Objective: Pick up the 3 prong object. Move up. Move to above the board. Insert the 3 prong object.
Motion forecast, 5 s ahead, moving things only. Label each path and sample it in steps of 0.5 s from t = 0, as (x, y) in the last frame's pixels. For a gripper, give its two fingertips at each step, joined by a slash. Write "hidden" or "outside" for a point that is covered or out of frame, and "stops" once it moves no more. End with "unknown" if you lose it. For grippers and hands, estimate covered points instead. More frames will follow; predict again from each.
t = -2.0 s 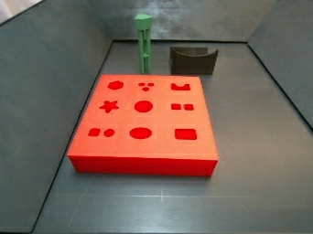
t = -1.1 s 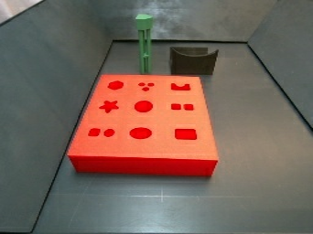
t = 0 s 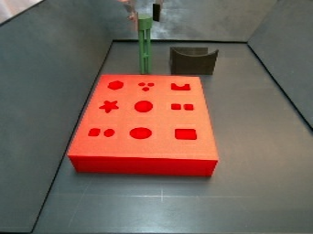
green three-prong peg: (144, 44) (144, 44) (144, 44) (144, 44) (144, 44) (143, 41) (143, 36) (139, 15) (134, 2) hidden hidden
gripper: (156, 22)/(138, 31) (150, 24)/(133, 32) (149, 28)/(132, 36) (145, 30)/(135, 35) (144, 31)/(136, 35) (141, 29)/(133, 33) (142, 22)/(134, 26) (137, 1)/(128, 4) outside outside outside

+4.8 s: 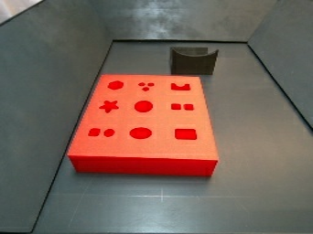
green three-prong peg: hidden hidden hidden hidden (151, 3) (159, 7) (163, 27) (164, 35) (158, 39) stops
gripper: outside outside outside outside outside outside (177, 7)/(154, 6) (176, 18)/(155, 17) (170, 23)/(150, 21) stops

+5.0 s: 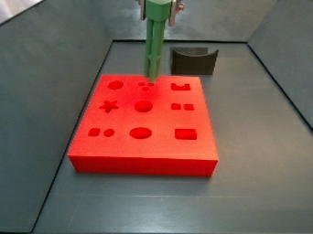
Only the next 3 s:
green three-prong peg: (156, 38) (155, 41) (154, 44) (152, 48) (150, 52) (148, 60) (147, 69)
gripper: (169, 25)/(149, 21) (168, 31)/(149, 27) (167, 32)/(148, 28) (164, 36)/(146, 31) (163, 38)/(145, 33) (161, 53)/(144, 48) (160, 58)/(143, 54)

